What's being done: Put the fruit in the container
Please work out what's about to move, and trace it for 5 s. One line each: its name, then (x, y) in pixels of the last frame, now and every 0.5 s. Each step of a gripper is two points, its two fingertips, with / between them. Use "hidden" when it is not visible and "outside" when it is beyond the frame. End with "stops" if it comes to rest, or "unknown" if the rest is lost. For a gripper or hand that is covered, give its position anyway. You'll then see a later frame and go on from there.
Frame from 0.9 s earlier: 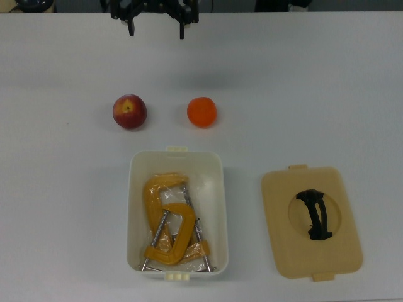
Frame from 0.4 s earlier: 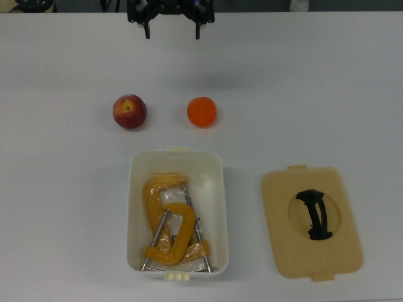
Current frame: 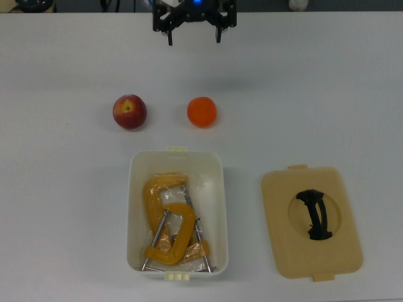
orange fruit: (201, 112) (201, 112) (201, 112) (201, 112) (191, 113) (174, 136) (169, 176) (170, 191) stops
gripper: (173, 42)/(216, 39) (179, 78)/(218, 73) (184, 108)/(218, 102) (188, 113)/(217, 108) (179, 112)/(210, 108) (152, 131)/(188, 129) (149, 168)/(190, 169) (144, 129)/(186, 134) (117, 92)/(157, 96) (112, 101)/(149, 102) (111, 108)/(142, 109)

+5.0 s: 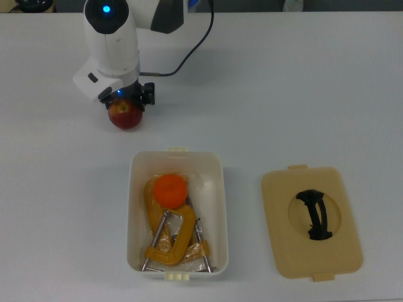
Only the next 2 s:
red apple: (125, 112) (113, 116) (134, 144) (150, 167) (152, 173)
gripper: (111, 108)/(142, 109) (95, 111)/(131, 113) (113, 134)/(153, 136) (131, 163)/(171, 166) (137, 139)/(181, 146)

